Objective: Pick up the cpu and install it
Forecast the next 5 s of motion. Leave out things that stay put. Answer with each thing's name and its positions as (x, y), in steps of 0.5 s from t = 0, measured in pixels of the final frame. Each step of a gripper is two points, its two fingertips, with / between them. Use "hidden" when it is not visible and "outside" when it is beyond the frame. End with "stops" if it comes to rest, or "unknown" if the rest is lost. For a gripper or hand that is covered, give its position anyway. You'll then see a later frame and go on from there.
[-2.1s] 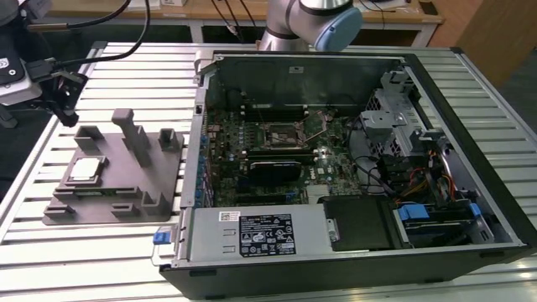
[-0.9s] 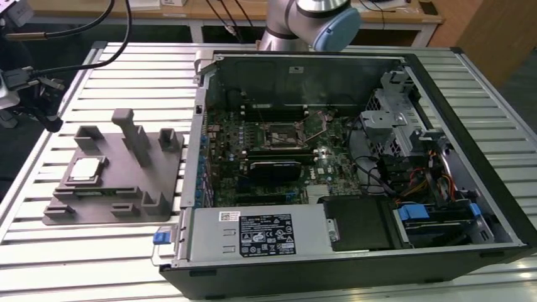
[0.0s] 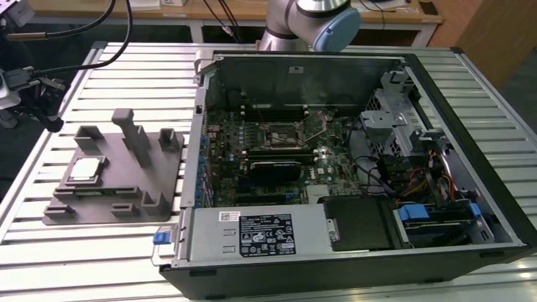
gripper: (62, 132)/(62, 132) (62, 132)/(62, 132) (63, 133)/(63, 133) (65, 135)/(65, 135) (66, 137)/(66, 137) (67, 138)/(67, 138) (69, 140)/(68, 140) (70, 142)/(69, 141) (71, 143)/(70, 143) (71, 145)/(71, 145) (73, 147)/(72, 147)

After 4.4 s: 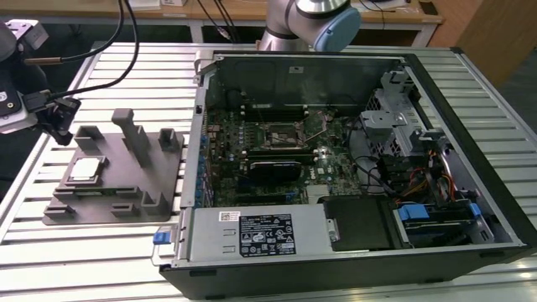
gripper: (71, 145)/(71, 145) (72, 147)/(72, 147) (75, 149)/(74, 149) (77, 152)/(77, 152) (79, 155)/(79, 155) (81, 157)/(80, 157) (82, 159)/(81, 159) (82, 160)/(82, 160) (84, 162)/(84, 162) stops

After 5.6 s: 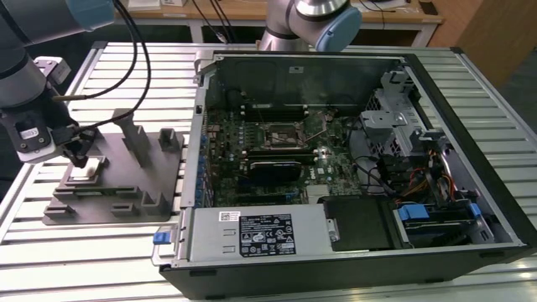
gripper: (86, 166)/(86, 166) (87, 168)/(87, 168) (87, 170)/(87, 170) (87, 170)/(87, 170) (87, 170)/(87, 170) (90, 171)/(84, 170) (94, 171)/(79, 170) (99, 170)/(73, 169) stops

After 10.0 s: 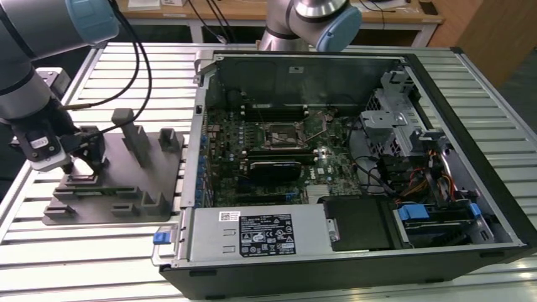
silver square CPU: (83, 167) (81, 165) (78, 162) (76, 159) (73, 157) (70, 153) (67, 150) (64, 147) (61, 143) (58, 140) (55, 136)
gripper: (100, 172)/(76, 172) (98, 169)/(74, 170) (96, 167)/(72, 167) (94, 165)/(70, 165) (92, 162)/(67, 162) (90, 159)/(65, 159) (87, 156)/(62, 156) (85, 153)/(59, 153) (83, 149)/(56, 150) (80, 146)/(53, 146) (77, 142)/(50, 142)

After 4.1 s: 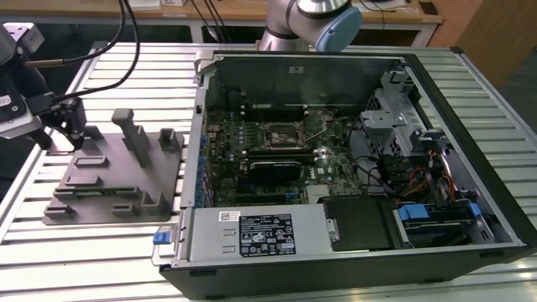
silver square CPU: (60, 143) (57, 139) (55, 136) (52, 132) (47, 128) (42, 122) (38, 116) (33, 110) (28, 105) stops
gripper: (82, 149)/(56, 149) (79, 145)/(52, 145) (76, 141)/(49, 142) (74, 138)/(46, 138) (71, 134)/(42, 134) (67, 129)/(38, 129) (63, 123)/(33, 123) (59, 117)/(28, 118) (55, 112)/(24, 112) stops

